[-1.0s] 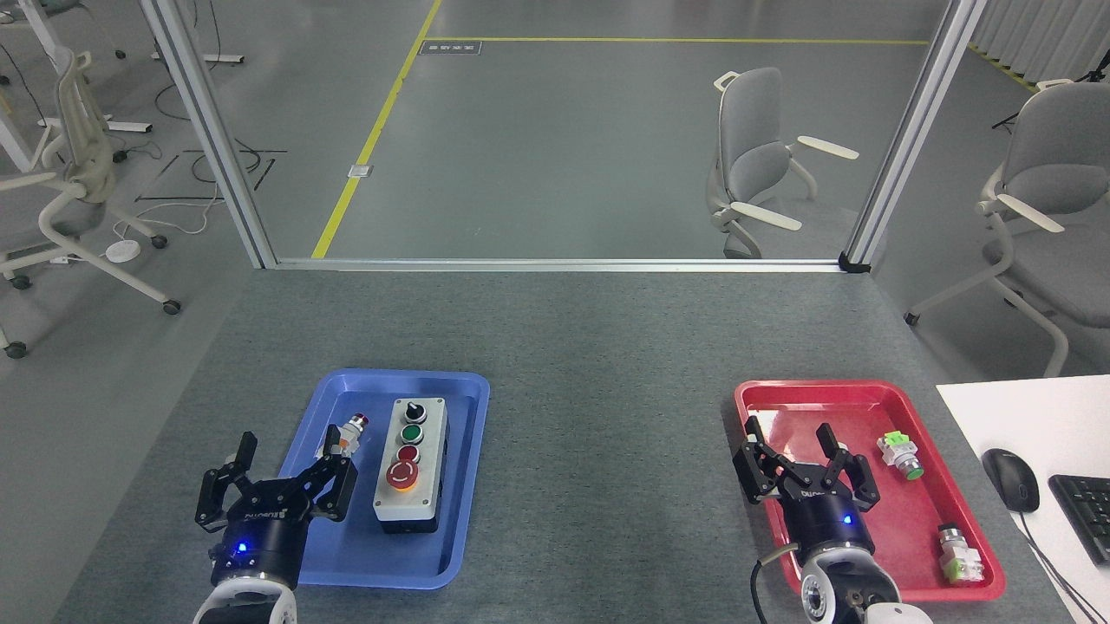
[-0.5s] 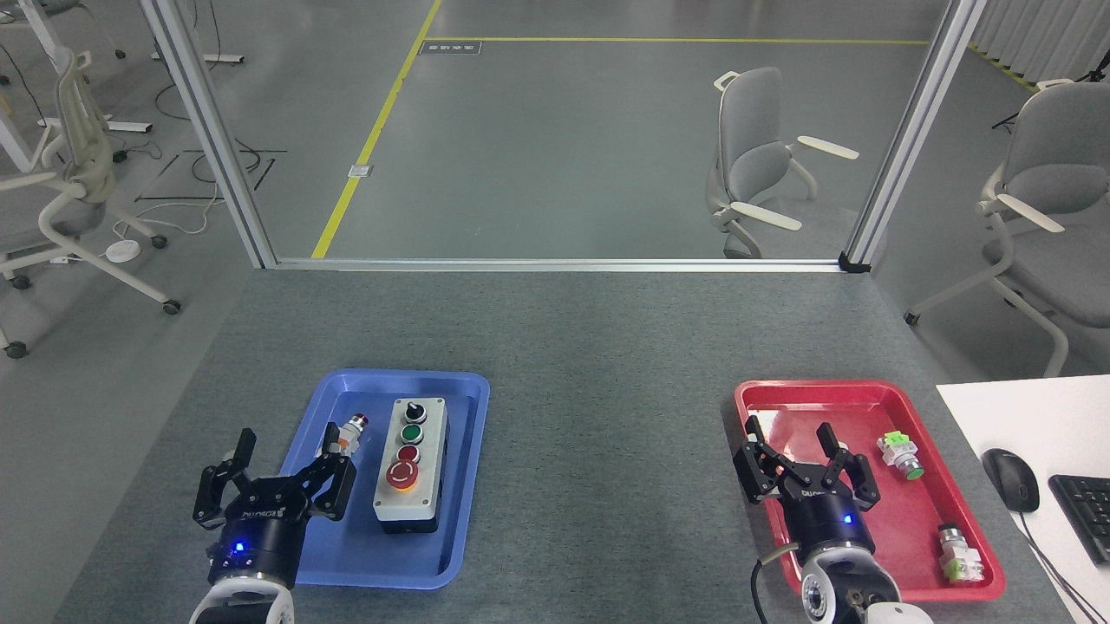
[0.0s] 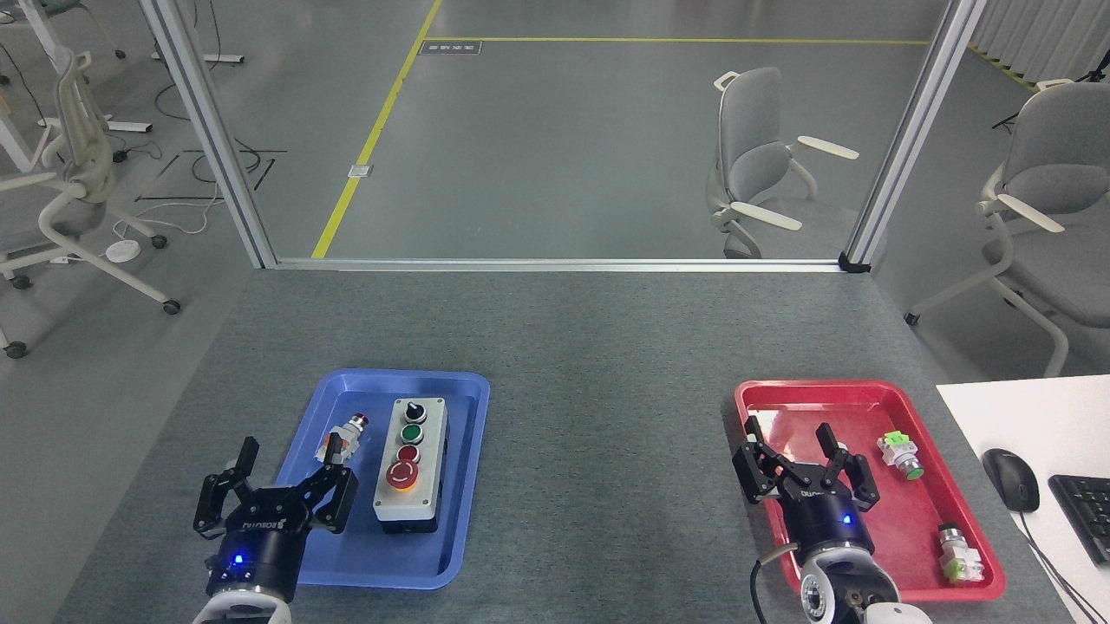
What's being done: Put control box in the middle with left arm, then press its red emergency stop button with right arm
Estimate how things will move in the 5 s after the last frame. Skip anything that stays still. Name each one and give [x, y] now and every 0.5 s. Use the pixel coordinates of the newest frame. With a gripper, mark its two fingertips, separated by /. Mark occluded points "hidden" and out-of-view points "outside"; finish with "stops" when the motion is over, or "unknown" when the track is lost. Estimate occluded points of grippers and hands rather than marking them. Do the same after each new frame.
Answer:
grey control box with buttons: [411, 465] [411, 465] [411, 465] [411, 465] [411, 464] [413, 459] [415, 447] [425, 410] [563, 426] [633, 480] [635, 485]
robot's left gripper: [251, 440]/[327, 434] [294, 523]/[375, 526] [370, 528]/[443, 532] [370, 514]/[440, 516] [365, 497]/[434, 496] [380, 470]/[432, 466] [408, 459]/[408, 459] [420, 422]/[420, 422] [559, 443]/[559, 443] [621, 493]/[621, 493] [623, 495]/[624, 496]

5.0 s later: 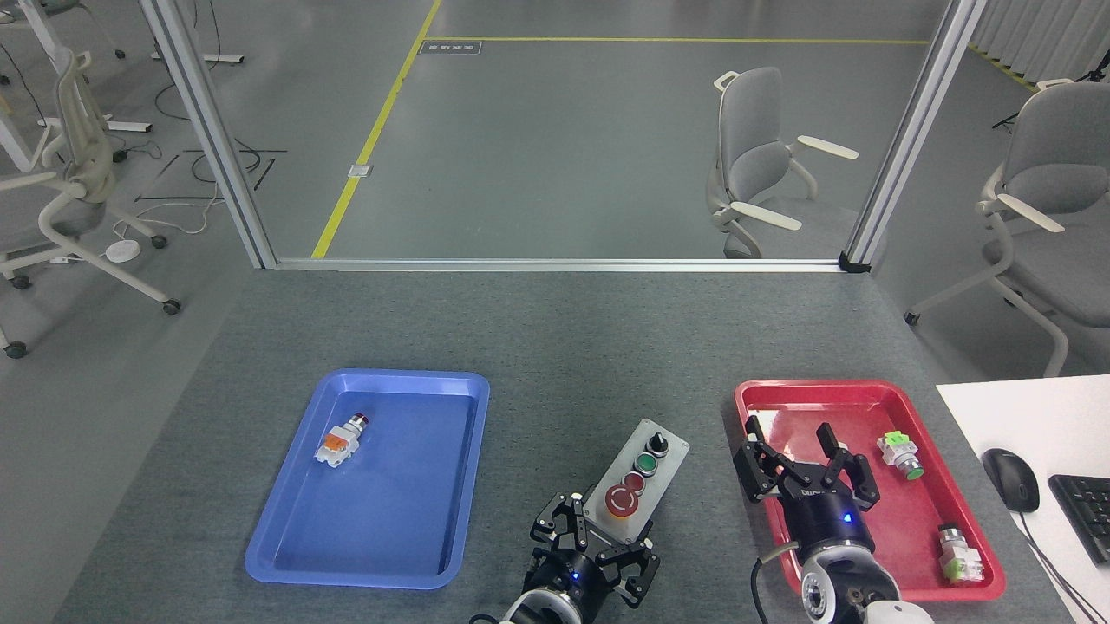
grey control box with buttons: [635, 485] [635, 489] [632, 492] [624, 496] [612, 496] stops
robot's left gripper: [623, 495]/[624, 496] [597, 488]/[646, 516] [591, 487]/[651, 523] [559, 499]/[620, 535] [447, 489]/[512, 520] [235, 424]/[308, 419] [194, 412]/[267, 398] [201, 409]/[274, 397] [220, 416]/[292, 405] [313, 464]/[380, 454] [315, 464]/[382, 456]
robot's right gripper: [817, 422]/[751, 417] [816, 423]/[750, 418] [816, 423]/[750, 419] [814, 422]/[749, 418] [743, 381]/[715, 386] [663, 399]/[663, 399] [593, 456]/[593, 456] [579, 472]/[579, 472] [581, 487]/[581, 487] [583, 482]/[583, 482] [798, 351]/[740, 343]

